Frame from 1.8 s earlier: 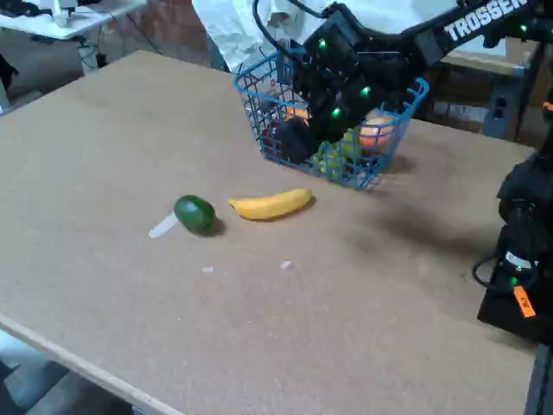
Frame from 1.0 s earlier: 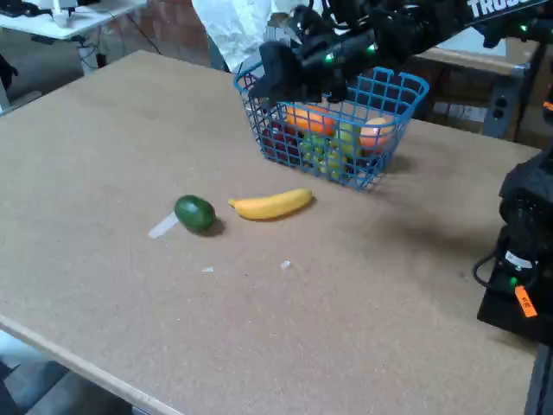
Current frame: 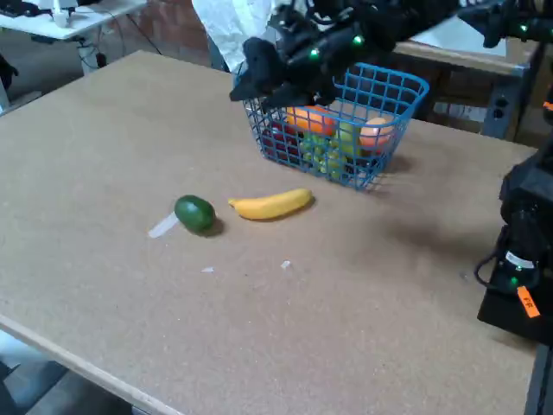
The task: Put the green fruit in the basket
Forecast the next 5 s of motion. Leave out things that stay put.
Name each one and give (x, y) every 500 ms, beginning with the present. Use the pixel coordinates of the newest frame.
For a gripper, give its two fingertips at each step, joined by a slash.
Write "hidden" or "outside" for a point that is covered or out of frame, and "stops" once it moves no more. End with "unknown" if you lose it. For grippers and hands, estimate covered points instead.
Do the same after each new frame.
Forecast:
green avocado: (194, 214) (194, 214) (194, 214) (194, 214) (194, 213) (194, 212) (191, 211) (189, 211) (189, 210) (189, 207) (187, 193)
gripper: (230, 99)/(257, 106) (205, 135)/(234, 129) (202, 180)/(228, 168) (200, 210)/(223, 194) (195, 206)/(214, 187) (194, 227)/(212, 207) (185, 222)/(201, 201) (181, 218)/(194, 195) (181, 225)/(195, 203) (178, 220)/(190, 202) (180, 218)/(189, 204)

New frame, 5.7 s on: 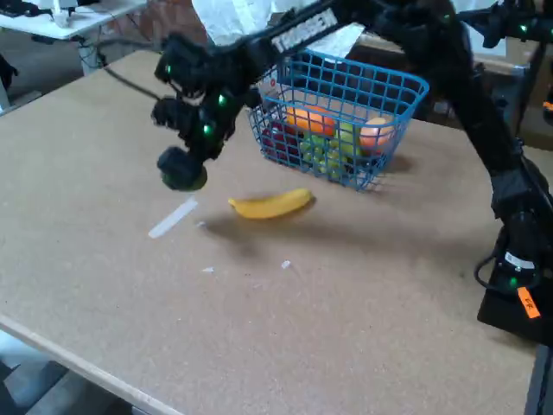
green avocado: (185, 174) (200, 80) (268, 6) (319, 7) (325, 40) (321, 76) (317, 97) (318, 92) (320, 71) (320, 84) (315, 137)
gripper: (174, 187)/(184, 174) (181, 87)/(195, 76) (246, 5)/outside outside (323, 31)/(342, 29) (309, 85)/(327, 83) (307, 104)/(324, 102) (306, 105)/(325, 102) (306, 73)/(325, 71) (308, 74)/(327, 72) (303, 88)/(335, 85)

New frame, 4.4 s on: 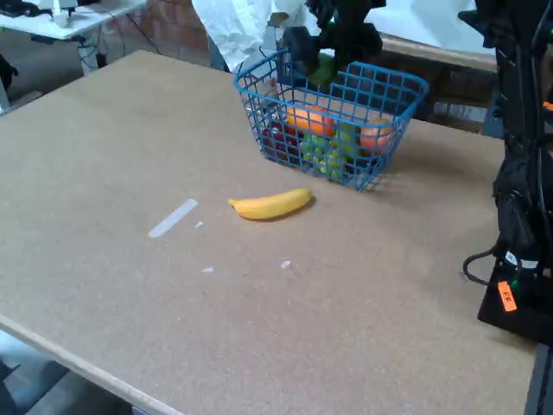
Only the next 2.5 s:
green avocado: (321, 70) (313, 138) (325, 134) stops
gripper: (308, 74)/(327, 72) (306, 83)/(332, 80) (302, 91)/(336, 87) (303, 71)/(338, 68) (307, 36)/(343, 33) (308, 37)/(344, 34)

